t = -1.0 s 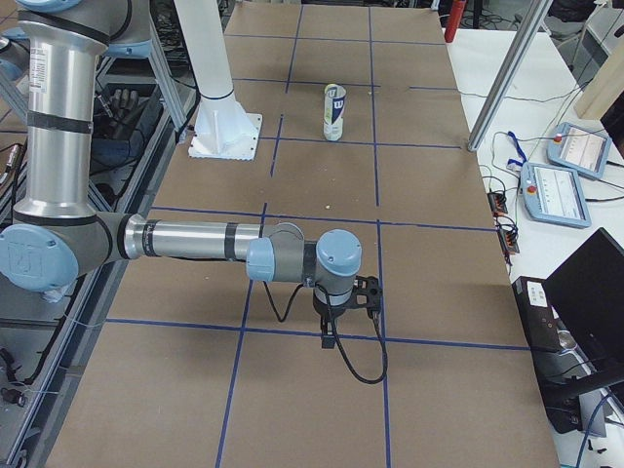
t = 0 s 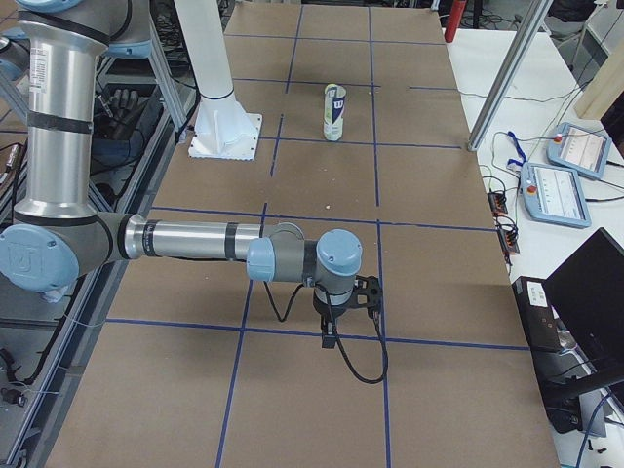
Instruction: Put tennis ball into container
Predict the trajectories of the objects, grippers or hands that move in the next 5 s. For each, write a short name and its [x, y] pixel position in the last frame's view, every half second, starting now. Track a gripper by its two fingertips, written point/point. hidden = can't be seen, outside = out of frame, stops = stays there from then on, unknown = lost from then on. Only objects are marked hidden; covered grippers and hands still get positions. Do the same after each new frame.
right gripper: outside outside outside [358, 48]/[359, 42] [349, 75]/[350, 68] [341, 88]/[342, 81] [337, 93]/[336, 86] [334, 95]/[333, 87] [333, 91]/[332, 84] [335, 80]/[333, 74] [338, 73]/[335, 65]

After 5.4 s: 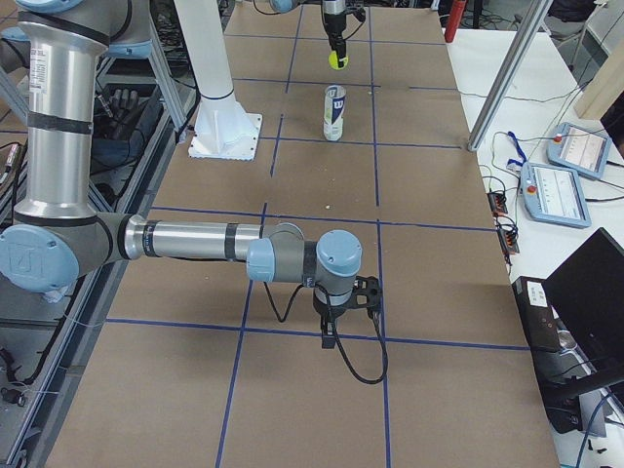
yellow tennis ball: [338, 59] [338, 75] [336, 85] [335, 92] stops
right gripper: [341, 66]/[336, 58] [341, 82]/[335, 74] [340, 85]/[335, 77] [338, 82]/[335, 73] [346, 66]/[346, 58] outside outside outside outside outside outside

